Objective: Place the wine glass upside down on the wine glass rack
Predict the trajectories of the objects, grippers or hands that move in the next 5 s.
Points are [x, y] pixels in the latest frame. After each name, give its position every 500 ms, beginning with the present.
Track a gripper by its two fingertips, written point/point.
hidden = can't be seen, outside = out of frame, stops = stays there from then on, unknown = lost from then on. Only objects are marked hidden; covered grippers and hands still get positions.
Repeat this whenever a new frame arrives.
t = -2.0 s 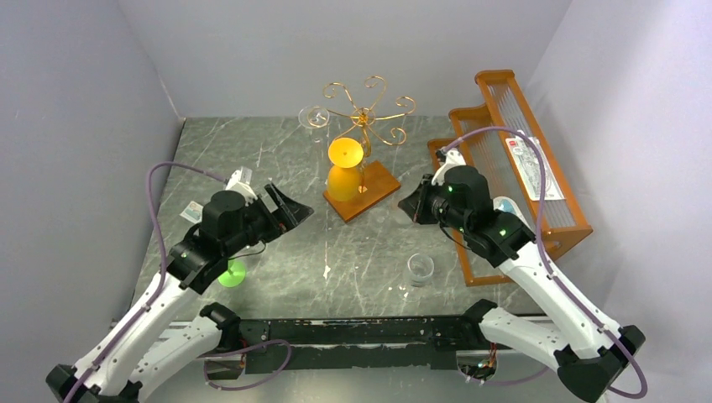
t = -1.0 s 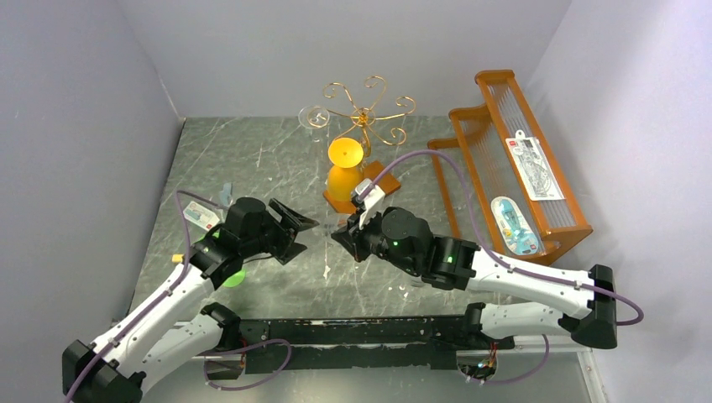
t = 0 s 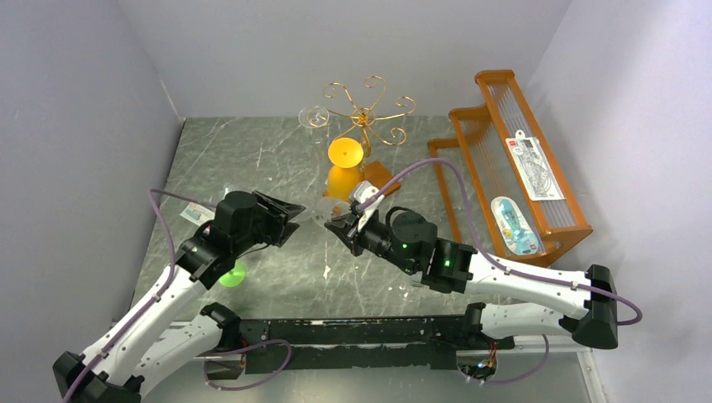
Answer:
clear wine glass: [325, 212] [322, 212] [324, 212] [323, 210] [322, 208] [310, 205] [301, 207] [300, 211] [300, 216] [302, 218] [313, 215]
robot's left gripper: [297, 223]/[303, 207] [303, 218]/[308, 204] [308, 205]/[309, 200] [308, 198]/[308, 194] [307, 193]/[307, 191] [292, 175]/[292, 174] [289, 173]/[290, 173] [294, 181]/[296, 182] [298, 186]/[300, 187] [302, 187]/[303, 189] [303, 190]/[304, 192]
robot's right gripper: [327, 221]/[327, 221] [324, 225]/[324, 224] [327, 229]/[327, 228] [326, 232]/[327, 230] [324, 234]/[325, 231] [324, 242]/[335, 225] [327, 236]/[345, 213] [298, 220]/[314, 205] [296, 209]/[308, 197] [293, 207]/[298, 200] [292, 206]/[293, 205]

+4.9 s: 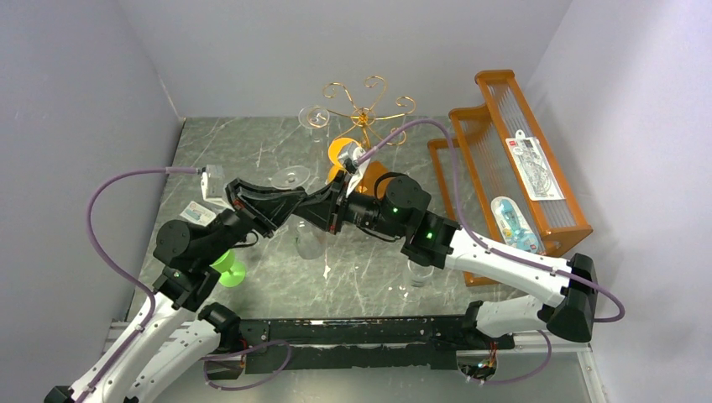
clear wine glass: [304, 219] [335, 206] [366, 194] [392, 177] [405, 164] [402, 155] [396, 158] [390, 163] [388, 170] [391, 172] [395, 170]
robot's left gripper: [303, 189]/[304, 191] [297, 186]/[306, 198] [279, 172]/[297, 193] [274, 169]/[300, 178] [274, 169]/[301, 177] [281, 169]/[306, 175] stops
robot's right gripper: [291, 206]/[293, 204] [304, 208]/[305, 207] [356, 185]/[357, 185] [394, 166]/[395, 166] [407, 150]/[408, 150] [402, 143]/[402, 143] [395, 141]/[396, 141] [390, 145]/[391, 145] [382, 155]/[382, 155] [388, 160]/[389, 159] [394, 158]/[395, 158]

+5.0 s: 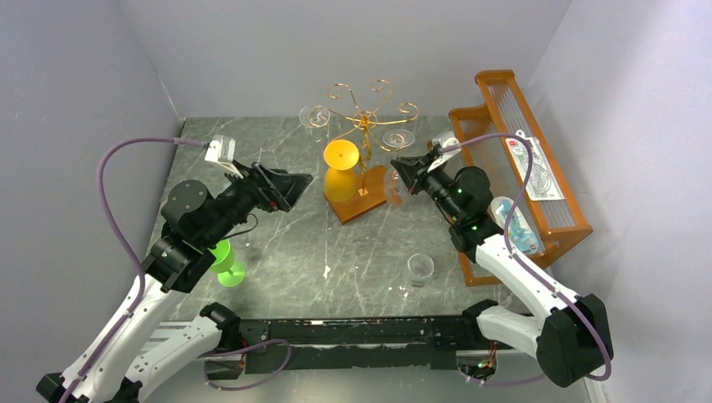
clear wine glass: [396, 171] [389, 158] [393, 163] stops
clear wine glass: [419, 269] [419, 269] [419, 269] [419, 269] [422, 268] [425, 265] [418, 266] [376, 247] [327, 236] [311, 236] [308, 236]
robot's left gripper: [286, 171]/[310, 175] [285, 171]/[310, 177] [284, 169]/[311, 176] [279, 180]/[307, 188] [278, 182]/[306, 192] [283, 177]/[312, 186] [283, 175]/[312, 183] [266, 205]/[292, 196] [264, 236]/[278, 211] [269, 234]/[276, 214] [280, 229]/[283, 215]
robot's right gripper: [394, 158]/[395, 158] [389, 162]/[404, 154] [399, 177]/[418, 171] [430, 205]/[450, 210] [431, 253]/[450, 257] [430, 257]/[443, 258] [427, 265]/[428, 265] [388, 246]/[389, 245] [341, 230]/[342, 230] [328, 226]/[329, 225] [326, 231]/[328, 230]

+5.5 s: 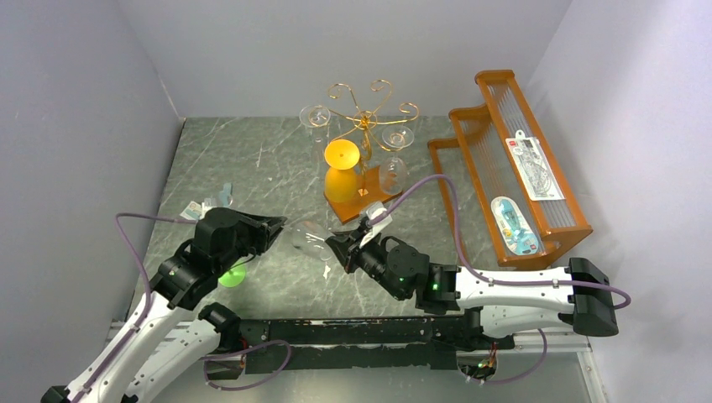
clear wine glass: [305, 237] [294, 239] [286, 237] [282, 232] [288, 233] [296, 238] [301, 240] [324, 229] [354, 213] [413, 176] [433, 150]
robot's left gripper: [282, 221]/[283, 219] [274, 213]/[274, 211] [263, 211]/[264, 210] [267, 197]/[268, 196] [283, 201]/[284, 202] [302, 211]/[302, 213] [305, 212]/[305, 214] [311, 212]/[312, 217] [297, 197]/[306, 227] [291, 184]/[310, 200] [294, 183]/[315, 194]
robot's right gripper: [325, 235]/[327, 234] [318, 245]/[322, 242] [315, 259]/[328, 244] [297, 251]/[316, 230] [283, 239]/[302, 220] [291, 230]/[300, 221] [292, 228]/[299, 220] [301, 225]/[301, 225] [352, 197]/[352, 196] [413, 160]/[414, 159] [436, 136]/[437, 136]

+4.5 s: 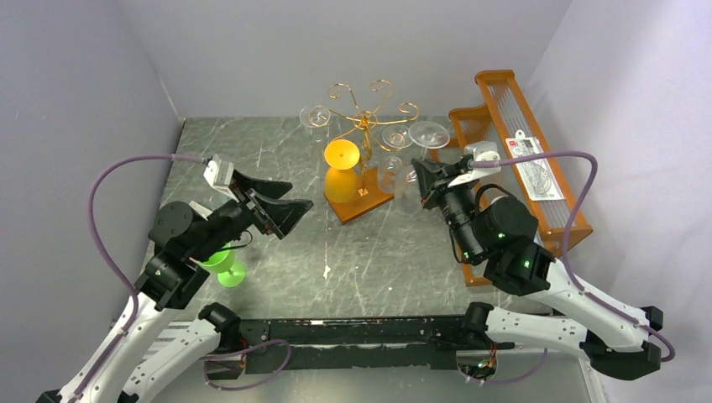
clear wine glass: [418, 173] [435, 147] [428, 136] [422, 126] [414, 117] [405, 122] [402, 126] [399, 128] [399, 134] [405, 132] [411, 129]
robot's left gripper: [291, 184]/[311, 199] [293, 183]/[315, 193] [293, 180]/[316, 189] [294, 179]/[317, 189] [294, 180]/[317, 189] [295, 179]/[317, 187] [296, 180]/[318, 186] [296, 180]/[318, 185] [295, 180]/[317, 185] [293, 181]/[316, 186] [289, 184]/[313, 188]
robot's right gripper: [418, 156]/[418, 156] [437, 134]/[438, 134] [442, 121]/[443, 121] [426, 115]/[426, 115] [413, 112]/[413, 112] [404, 119]/[404, 118] [400, 121]/[401, 120] [397, 126]/[398, 125] [398, 133]/[398, 132] [404, 132]/[405, 132] [413, 124]/[414, 124]

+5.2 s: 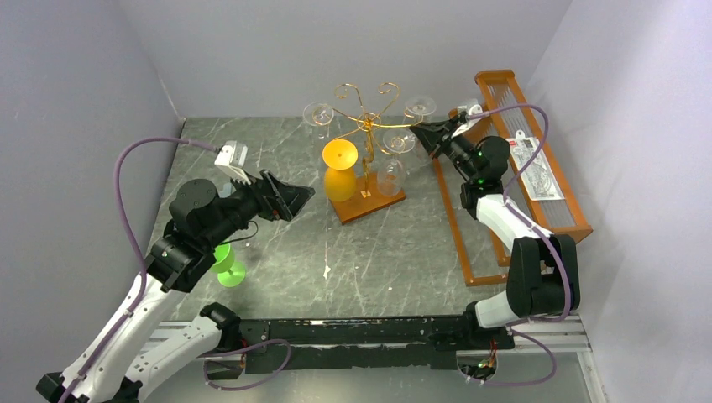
clear wine glass: hidden hidden hidden hidden hidden hidden [236, 222] [261, 229] [304, 247] [314, 244] [315, 235]
robot's left gripper: [288, 184]/[312, 189] [287, 185]/[311, 189] [280, 182]/[307, 187] [260, 188]/[291, 191] [227, 207]/[259, 204] [221, 200]/[255, 199] [233, 203]/[245, 202] [255, 207]/[256, 207] [293, 228]/[293, 228] [298, 228]/[299, 228] [297, 223]/[298, 223]
robot's right gripper: [413, 124]/[413, 124] [406, 128]/[408, 126] [406, 134]/[420, 123] [422, 142]/[443, 134] [448, 145]/[469, 144] [446, 181]/[462, 180] [443, 186]/[456, 185] [442, 192]/[453, 194] [439, 219]/[449, 225] [432, 203]/[444, 211] [378, 221]/[395, 225]

